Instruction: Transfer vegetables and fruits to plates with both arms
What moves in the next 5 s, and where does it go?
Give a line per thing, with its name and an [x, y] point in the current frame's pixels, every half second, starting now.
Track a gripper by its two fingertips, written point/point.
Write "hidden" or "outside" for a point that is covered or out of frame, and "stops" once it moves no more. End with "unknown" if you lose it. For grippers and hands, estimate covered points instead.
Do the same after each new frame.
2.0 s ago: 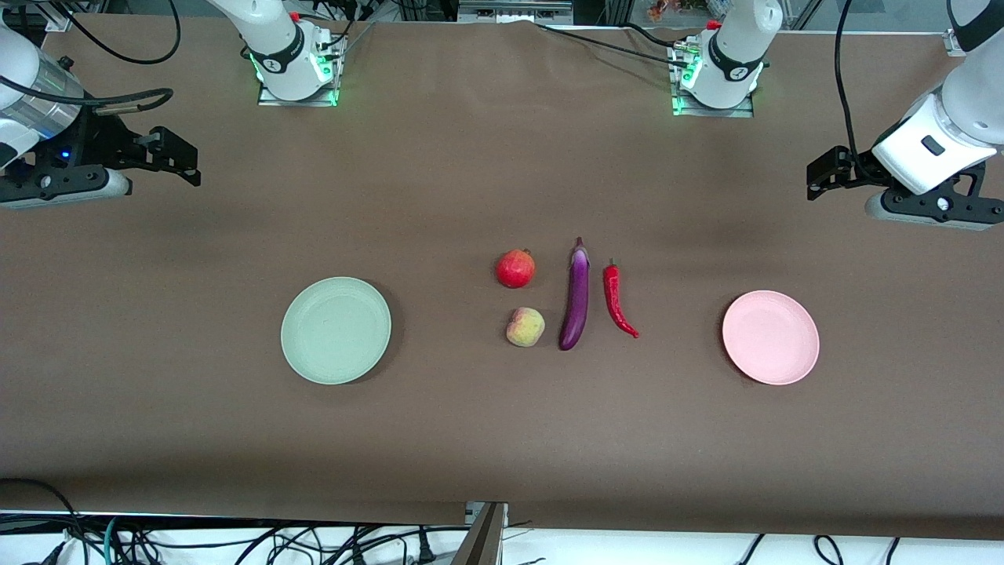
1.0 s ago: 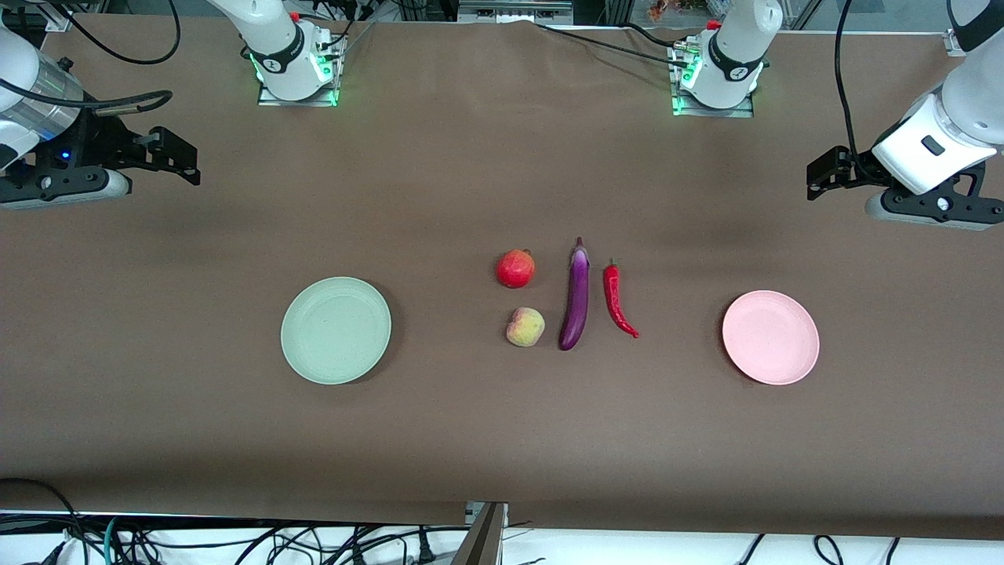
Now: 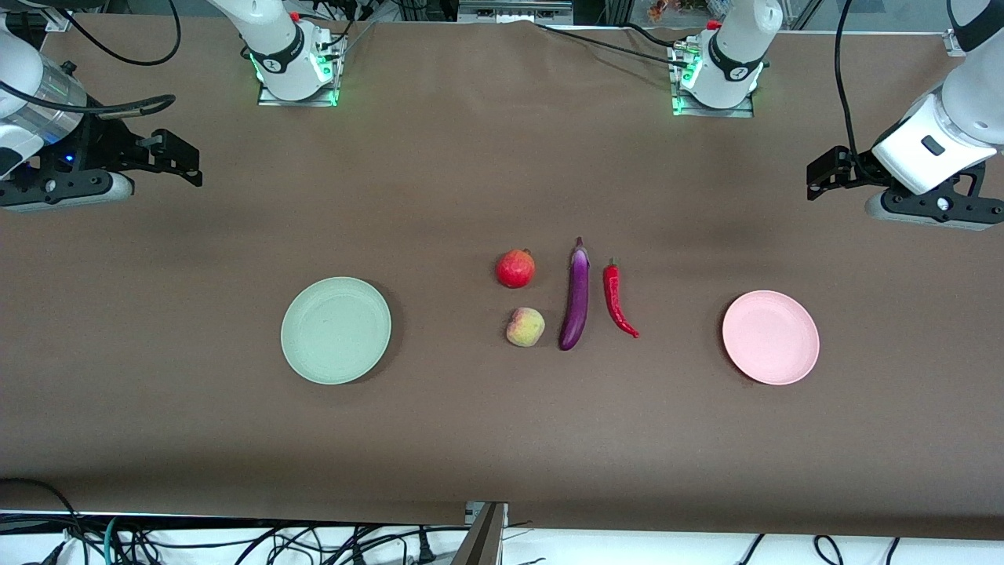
robot's right gripper: [136, 189]/[197, 182] [136, 189]/[198, 182] [136, 190]/[198, 182] [136, 190]/[198, 182] [137, 190]/[199, 183] [137, 191]/[199, 183] [151, 194]/[212, 185] [326, 237]/[380, 236] [451, 275]/[497, 279] [480, 275]/[523, 278] [490, 269]/[532, 272]

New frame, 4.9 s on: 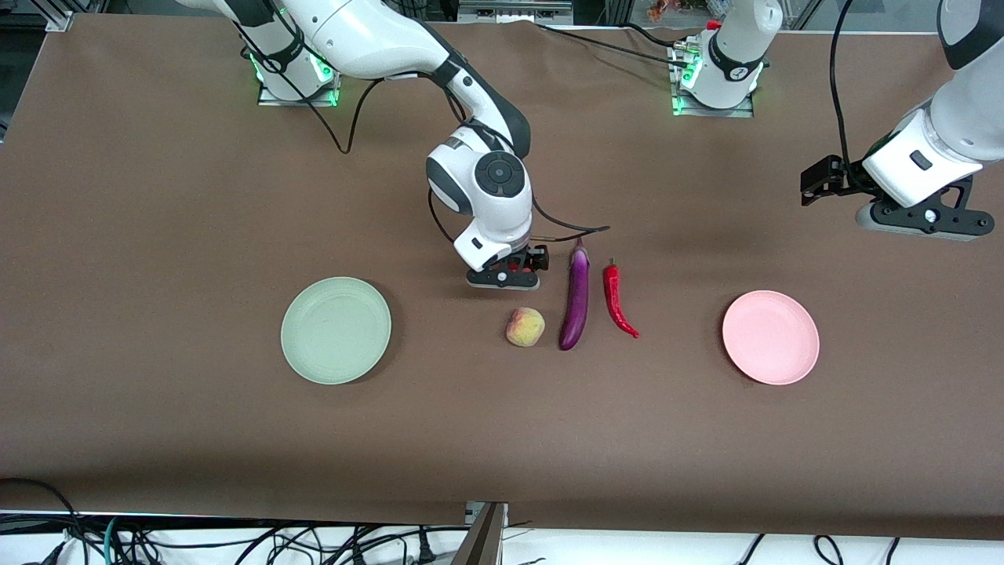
red pomegranate: [516, 268] [516, 268] [516, 268] [485, 282] [417, 304] [333, 321] [318, 329] stops
red chili pepper: [617, 301] [617, 301] [617, 301] [617, 301] [617, 301] [617, 301] [617, 301] [617, 301] [621, 300] [699, 315] hidden
robot's left gripper: [806, 200]/[867, 207] [805, 200]/[867, 207] [805, 200]/[867, 207] [805, 200]/[867, 207] [776, 206]/[835, 216] [675, 260]/[724, 266] [607, 290]/[649, 290] [607, 299]/[635, 298] [611, 295]/[622, 295] [663, 307]/[672, 307] [765, 332]/[776, 336]
robot's right gripper: [488, 270]/[530, 273] [493, 271]/[534, 273] [495, 275]/[529, 277] [474, 287]/[509, 290] [398, 304]/[436, 302] [306, 329]/[343, 322] [291, 339]/[325, 331] [290, 345]/[331, 335] [285, 337]/[330, 332] [369, 310]/[415, 316] [462, 299]/[502, 314]

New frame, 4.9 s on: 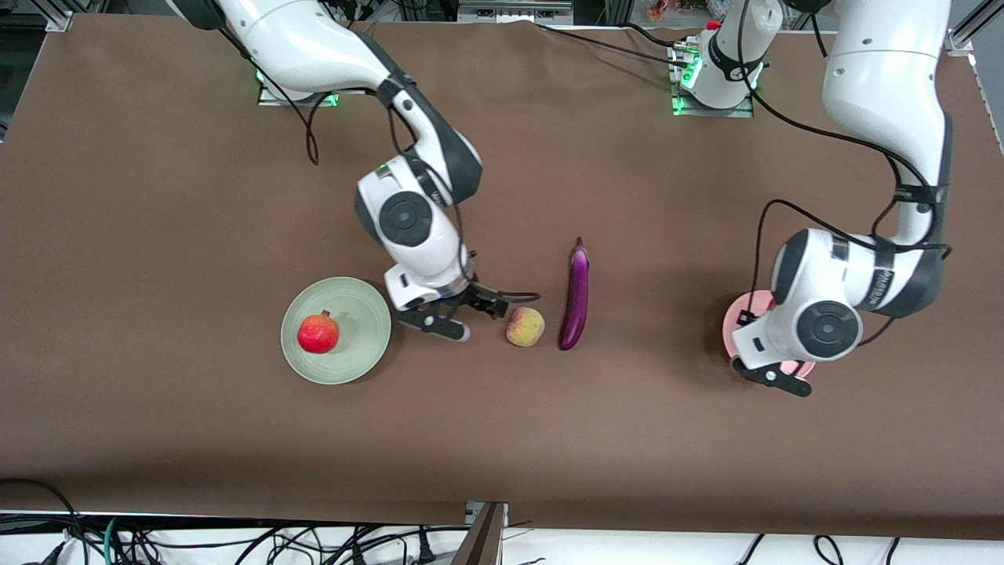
red pomegranate: [318, 333] [318, 333] [318, 333] [318, 333] hidden hidden [310, 308] [303, 322] stops
yellow-pink peach: [525, 326] [525, 326] [525, 327] [520, 332] [451, 339] [352, 346] [353, 340] [352, 335] stops
purple eggplant: [576, 297] [576, 297] [576, 297] [576, 297] [574, 297] [575, 297] [606, 298] [709, 300] [772, 303] stops
red chili pepper: hidden [767, 344] [769, 345] [770, 345] [770, 345] [770, 345] [770, 345] [770, 345] [770, 345] [789, 350] [791, 348]
robot's left gripper: [760, 328]/[768, 331] [753, 331]/[779, 344] [683, 311]/[722, 333] [629, 301]/[666, 323] [582, 303]/[618, 318] [551, 296]/[581, 304] [590, 305]/[606, 308] [695, 301]/[712, 305] [760, 310]/[777, 317] [735, 305]/[778, 323] [716, 299]/[760, 320]
robot's right gripper: [450, 301]/[491, 315] [503, 307]/[541, 322] [505, 319]/[542, 331] [507, 327]/[538, 337] [455, 330]/[491, 340] [328, 348]/[363, 350] [337, 340]/[370, 342] [330, 335]/[369, 337] [315, 313]/[357, 316] [233, 251]/[287, 252] [130, 178]/[193, 176]

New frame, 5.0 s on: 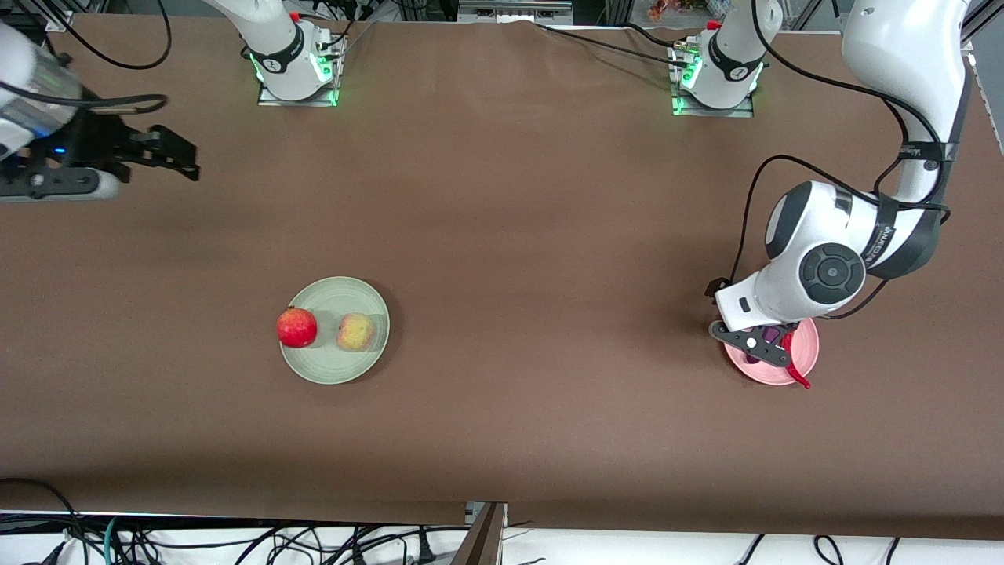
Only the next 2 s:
robot's left gripper: [716, 299]/[760, 320] [693, 296]/[736, 315] [709, 298]/[755, 317] [779, 227]/[840, 243] [810, 220]/[873, 231]

